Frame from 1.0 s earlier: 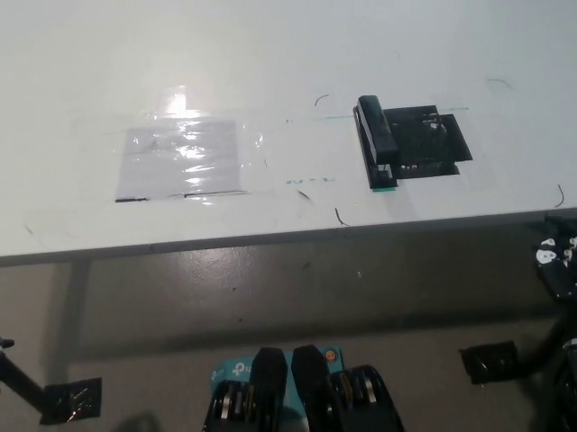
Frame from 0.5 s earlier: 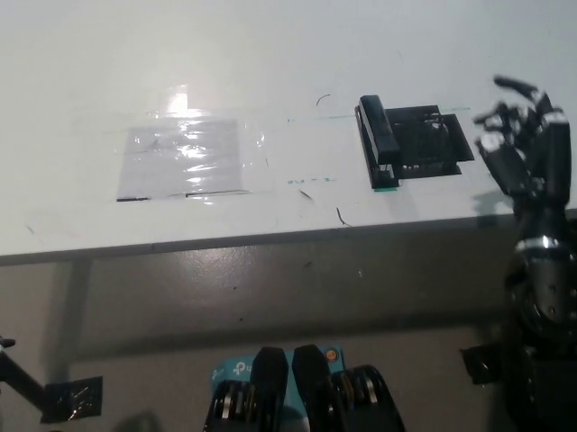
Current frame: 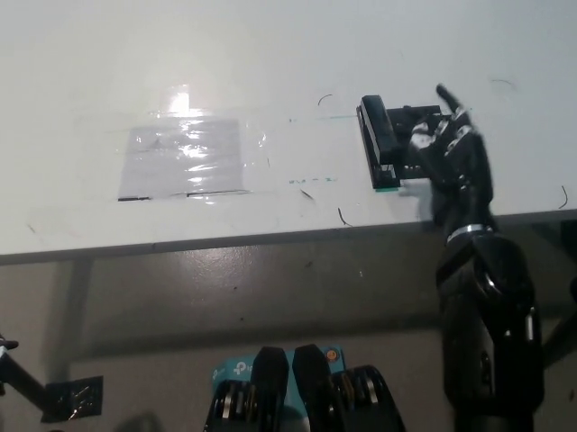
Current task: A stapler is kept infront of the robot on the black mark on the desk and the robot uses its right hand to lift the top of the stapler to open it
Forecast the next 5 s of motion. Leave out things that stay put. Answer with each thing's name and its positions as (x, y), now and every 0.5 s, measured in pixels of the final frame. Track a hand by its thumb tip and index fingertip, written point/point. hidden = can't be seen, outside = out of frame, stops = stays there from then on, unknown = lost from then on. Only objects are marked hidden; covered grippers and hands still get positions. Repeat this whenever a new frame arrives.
black stapler: (378, 143) (378, 143) (378, 143) (378, 143) (378, 143) (379, 142) (380, 136) (373, 116) (372, 105) (373, 107) (381, 132)
right robot hand: (420, 130)/(439, 86) (405, 165)/(433, 155) (402, 165)/(420, 166) (404, 169)/(418, 168) (390, 186)/(407, 179) (379, 159)/(397, 156) (379, 110)/(398, 104) (369, 69)/(386, 59) (368, 37)/(384, 29) (371, 43)/(387, 34) (405, 116)/(417, 102)
left robot hand: (3, 348)/(17, 344) (8, 348)/(22, 343) (6, 342)/(21, 335) (6, 338)/(19, 329) (3, 335)/(17, 326) (3, 337)/(15, 328) (5, 355)/(20, 349) (5, 359)/(19, 354) stops

